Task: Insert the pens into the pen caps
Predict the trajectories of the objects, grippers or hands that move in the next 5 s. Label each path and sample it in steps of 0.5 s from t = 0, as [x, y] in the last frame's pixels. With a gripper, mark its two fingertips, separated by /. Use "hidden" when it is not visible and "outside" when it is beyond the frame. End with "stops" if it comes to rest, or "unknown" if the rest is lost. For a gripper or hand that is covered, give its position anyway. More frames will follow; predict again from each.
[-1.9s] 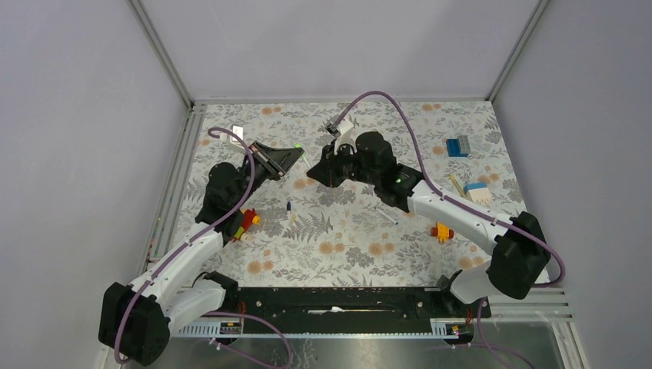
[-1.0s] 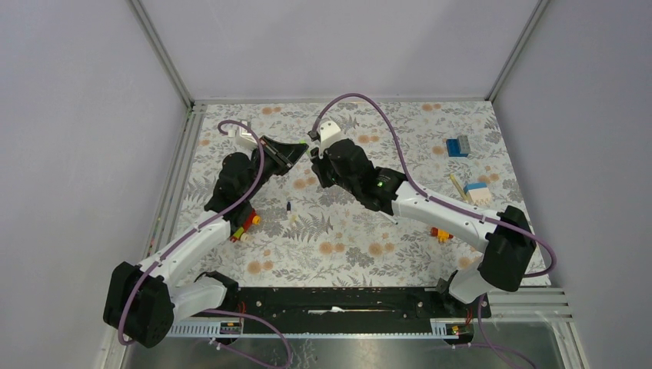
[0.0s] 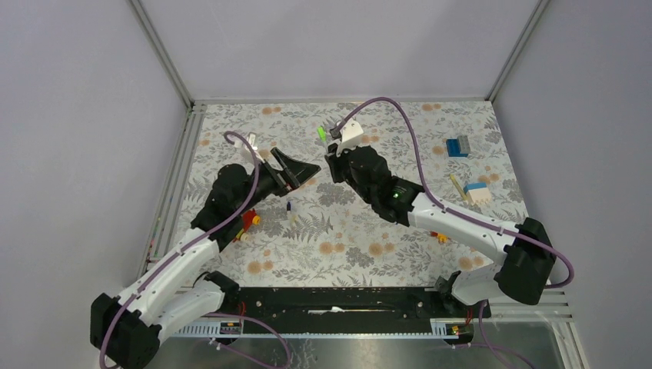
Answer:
green pen cap: [321, 133] [316, 153] hidden hidden hidden [306, 183] stops
white pen with green tip: [325, 144] [319, 163] hidden hidden hidden [312, 195] stops
white pen with blue tip: hidden [387, 216] [387, 216] [387, 216] [387, 216] [387, 216] [387, 216] [387, 216] [387, 216] [386, 216] [374, 217]
robot's left gripper: [305, 174]/[319, 166] [277, 185]/[300, 180] [259, 189]/[287, 185] [257, 194]/[286, 190] stops
robot's right gripper: [327, 155]/[329, 154] [325, 175]/[327, 175] [314, 188]/[316, 187] [318, 194]/[320, 193] [314, 195]/[321, 192] [311, 190]/[326, 185] [347, 199]/[370, 193] [371, 209]/[393, 208] [377, 212]/[392, 211] [382, 214]/[389, 214] [373, 215]/[373, 215]

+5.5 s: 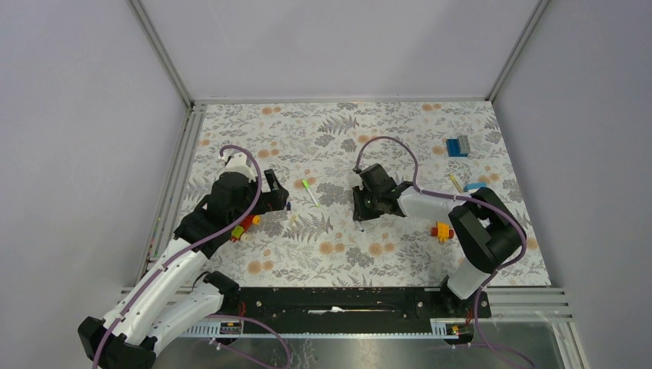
white pen with blue tip: [359, 219] [358, 219] [358, 219] [355, 219] [354, 218] [343, 215] [327, 199] [322, 199] stops
orange toy block car: [442, 232] [442, 232] [442, 232] [442, 232] [442, 232] [442, 232] [443, 216] stops
robot's left gripper: [258, 196]/[287, 192] [258, 196]/[287, 192] [258, 196]/[287, 192] [258, 195]/[287, 191] [258, 196]/[287, 191] [265, 194]/[292, 190] [285, 189]/[306, 186] [302, 189]/[316, 188] [310, 188]/[317, 187] stops
robot's right gripper: [354, 218]/[359, 217] [354, 222]/[360, 220] [355, 224]/[360, 223] [355, 223]/[357, 222] [353, 221]/[354, 221] [341, 218]/[342, 218] [327, 202]/[328, 201] [320, 197]/[321, 196] [317, 199]/[318, 198] [316, 201]/[318, 199] [312, 207]/[322, 194]

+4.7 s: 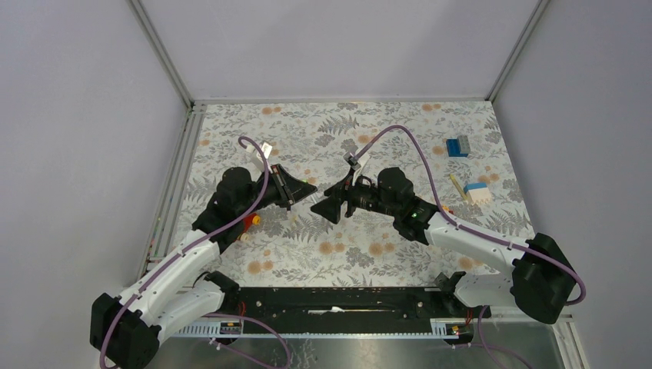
white pen with blue tip: [319, 201] [318, 201] [317, 201] [317, 201] [317, 201] [317, 201] [317, 201] [317, 200] [323, 197] [331, 196] [335, 197]
robot's left gripper: [315, 187]/[316, 187] [314, 186]/[315, 186] [314, 188]/[315, 188] [314, 188]/[315, 188] [313, 188]/[314, 188] [313, 189]/[314, 189] [313, 189]/[314, 188] [310, 189]/[314, 187] [290, 195]/[304, 189] [279, 210]/[295, 204] [279, 207]/[292, 203]
robot's right gripper: [311, 208]/[323, 193] [312, 205]/[319, 197] [312, 203]/[316, 198] [311, 204]/[316, 198] [312, 203]/[315, 199] [312, 204]/[315, 199] [312, 203]/[314, 201] [313, 202]/[314, 201] [321, 198]/[323, 197] [330, 198]/[332, 197] [334, 200]/[336, 199]

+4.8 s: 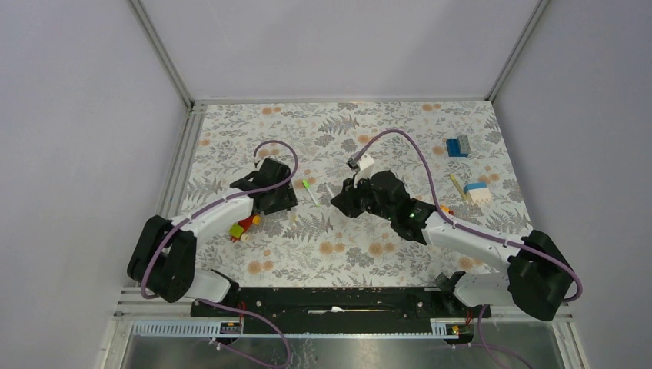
white pen with blue tip: [333, 197] [336, 198] [337, 198] [337, 198] [338, 198] [339, 199] [340, 198] [348, 195] [369, 191] hidden hidden
robot's left gripper: [279, 207]/[294, 202] [281, 210]/[290, 208] [287, 209]/[288, 209] [282, 209]/[295, 206] [282, 204]/[298, 200] [281, 204]/[297, 201] [285, 203]/[295, 201] [301, 202]/[311, 203] [319, 215]/[328, 220] [319, 223]/[332, 231] [318, 222]/[338, 234]
robot's right gripper: [332, 200]/[334, 199] [335, 202]/[337, 200] [337, 202]/[339, 201] [337, 202]/[339, 200] [338, 202]/[340, 201] [339, 203]/[341, 201] [339, 203]/[341, 202] [345, 199]/[347, 198] [370, 191]/[373, 190] [376, 192]/[378, 191] [376, 193]/[378, 192]

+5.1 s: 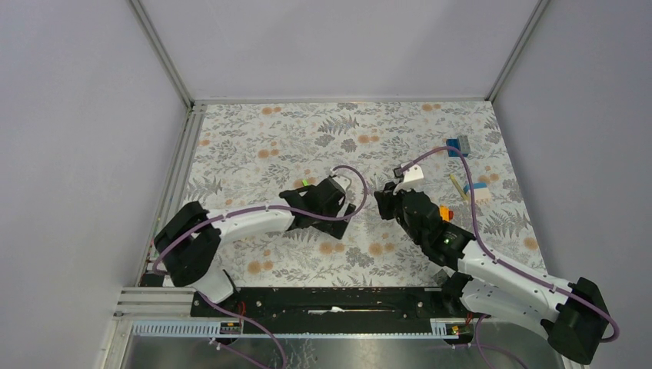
robot's left gripper: [317, 217]/[342, 230] [320, 215]/[344, 216] [314, 229]/[335, 226] [318, 229]/[330, 227] [322, 229]/[328, 229] [319, 232]/[332, 233] [321, 229]/[334, 230] [319, 230]/[329, 231] [323, 230]/[327, 230] [325, 229]/[327, 229] [327, 206]/[330, 206]
robot's right gripper: [376, 192]/[378, 191] [376, 191]/[378, 190] [375, 192]/[378, 192] [374, 194]/[377, 193] [374, 194]/[377, 193] [373, 196]/[375, 195] [372, 195]/[375, 194] [372, 195]/[375, 194] [372, 195]/[375, 194] [367, 197]/[369, 196] [359, 190]/[361, 190]

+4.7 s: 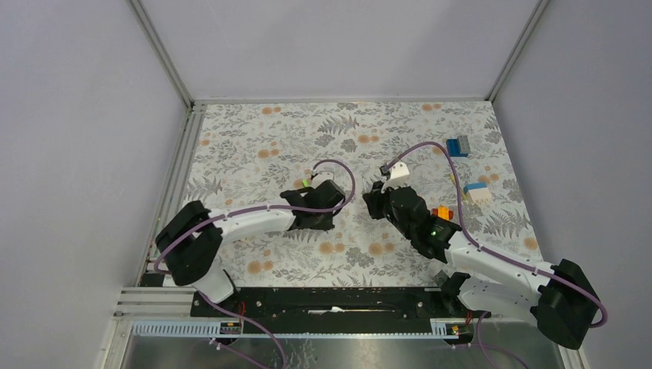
white pen with blue tip: [365, 190] [355, 179] [343, 178] [332, 178] [328, 177] [327, 176] [325, 177] [323, 176] [320, 172] stops
blue pen cap: hidden hidden [320, 168] [317, 165] [314, 159] [313, 152] [312, 148] [311, 149] [312, 154] stops
robot's left gripper: [325, 223]/[328, 223] [320, 190]/[323, 190] [322, 168]/[324, 168] [315, 158]/[316, 158] [312, 153]/[314, 152] [312, 147]/[313, 146] [311, 142]/[311, 141] [310, 142]/[310, 142] [311, 148]/[312, 148] stops
robot's right gripper: [364, 195]/[366, 194] [355, 185]/[357, 185] [341, 184]/[343, 183] [332, 185]/[333, 184] [327, 186]/[329, 184] [326, 185]/[328, 183] [324, 185]/[325, 184] [322, 185]/[323, 184] [318, 182]/[320, 181] stops

